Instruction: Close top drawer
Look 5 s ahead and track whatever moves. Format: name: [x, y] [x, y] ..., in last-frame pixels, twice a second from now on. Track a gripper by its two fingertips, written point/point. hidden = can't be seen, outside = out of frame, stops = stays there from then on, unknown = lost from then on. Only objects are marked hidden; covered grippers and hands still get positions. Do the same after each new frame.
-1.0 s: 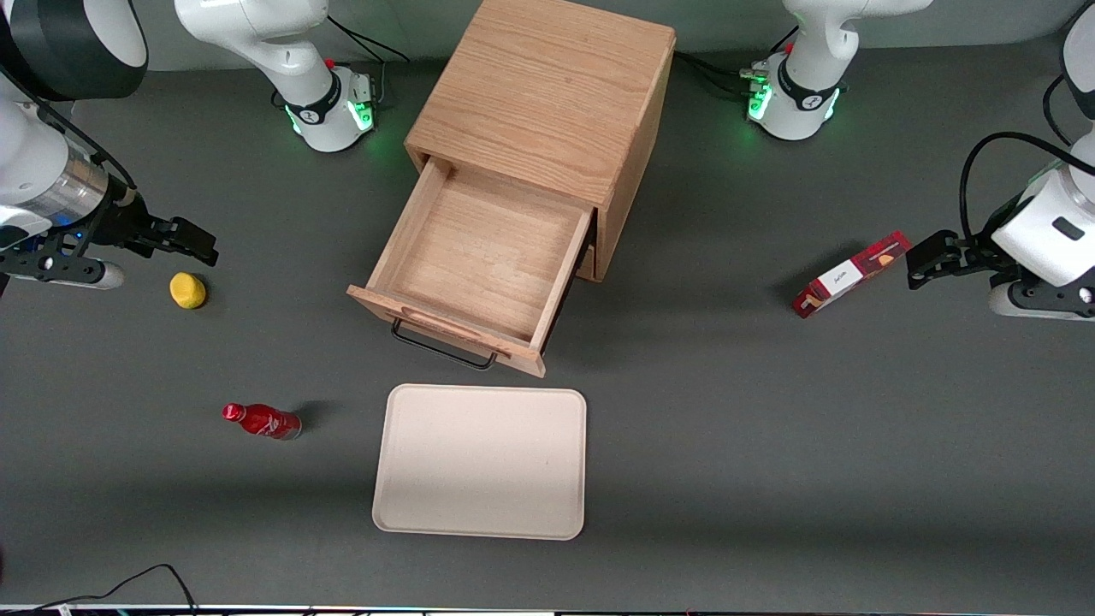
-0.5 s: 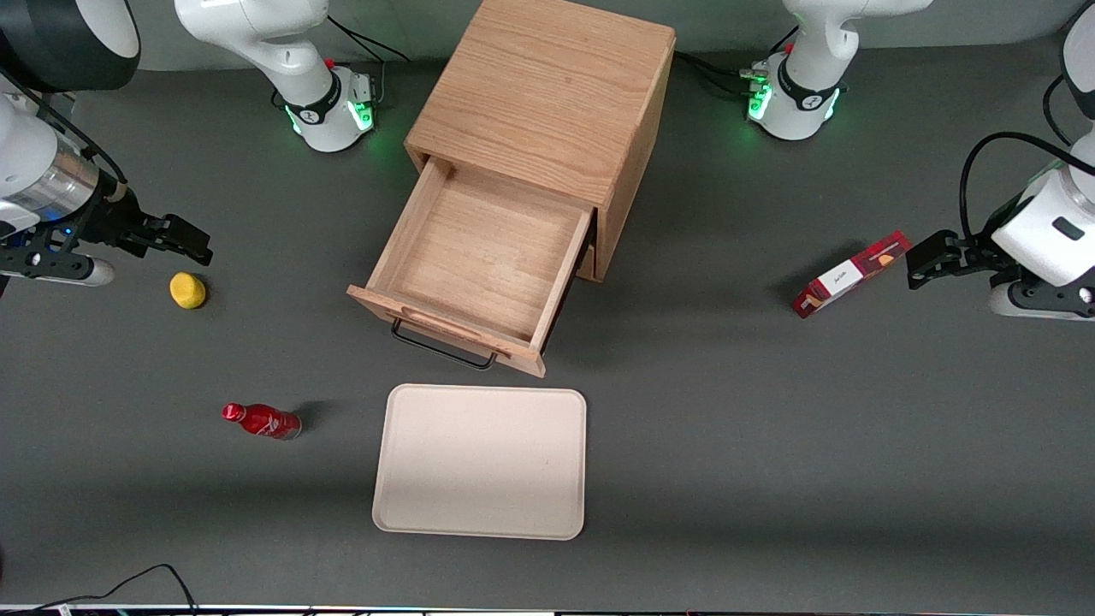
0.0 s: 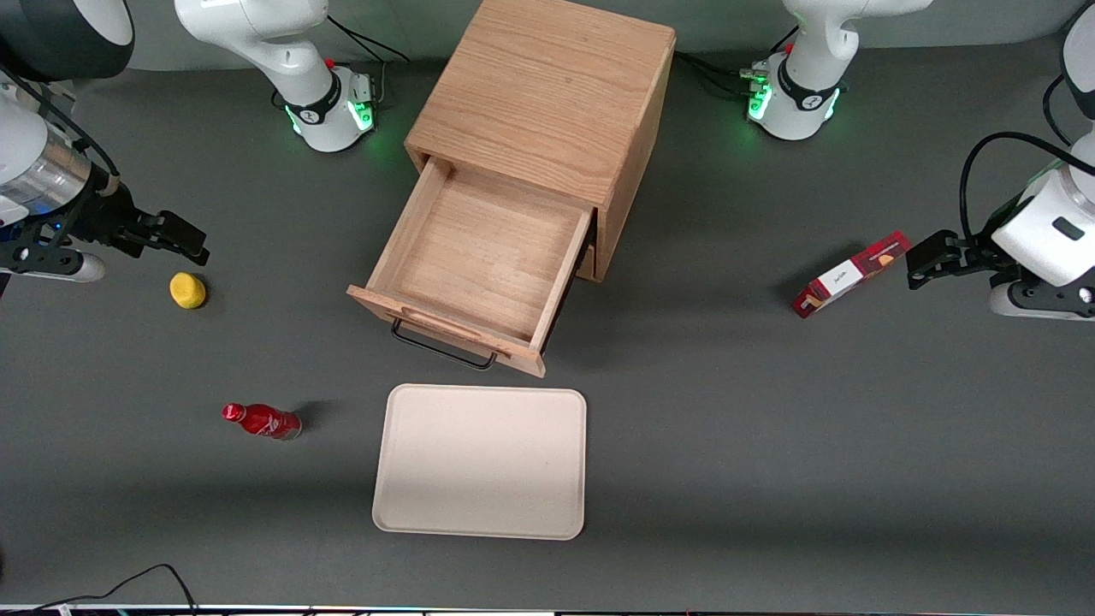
wooden top drawer: [479, 262] [479, 262] [479, 262] [479, 262] [479, 262] [479, 262] [479, 262] [479, 262] [479, 261] [481, 257] [489, 239]
gripper: [145, 253]/[205, 260] [179, 293]/[247, 287] [282, 346]/[345, 312] [369, 371]/[411, 321] [379, 389]/[409, 334] [393, 405]/[421, 353] [401, 402]/[431, 352] [406, 400]/[436, 351] [418, 387]/[446, 340] [418, 383]/[445, 338] [424, 360]/[453, 317]

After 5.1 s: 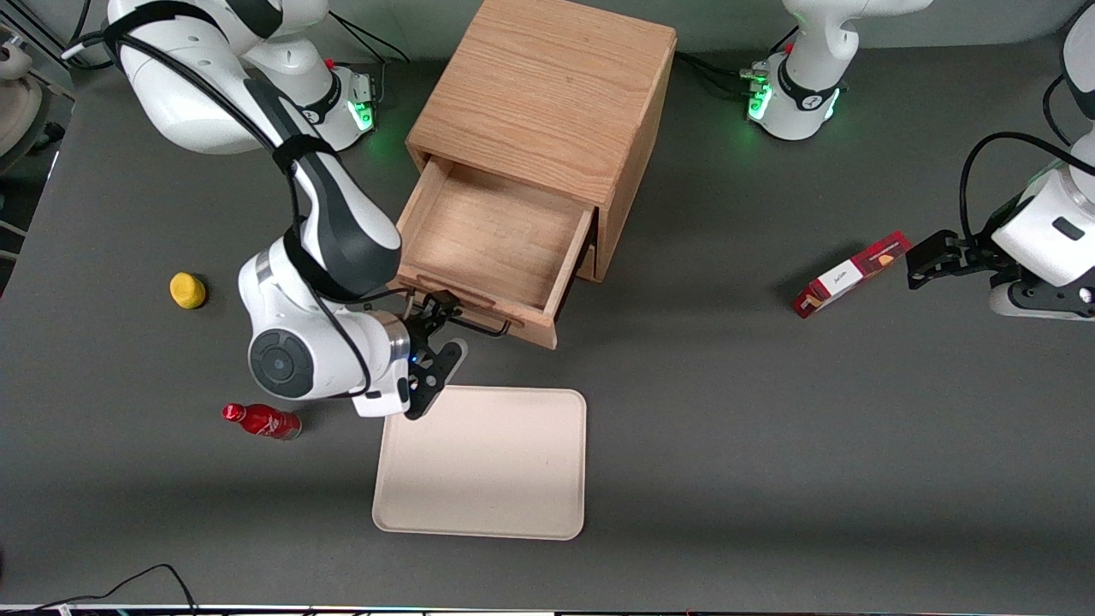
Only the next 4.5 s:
wooden top drawer: [491, 234] [505, 207] [513, 187] [520, 172] [525, 160] [530, 151] [533, 145] stops
gripper: [429, 353]/[457, 310] [448, 325]/[478, 283] [455, 301]/[486, 260] [459, 283]/[489, 242] [462, 267]/[492, 227] [463, 258]/[493, 217] [474, 247]/[505, 207] [474, 246]/[505, 207] [463, 221]/[501, 181] [331, 121]/[396, 109]

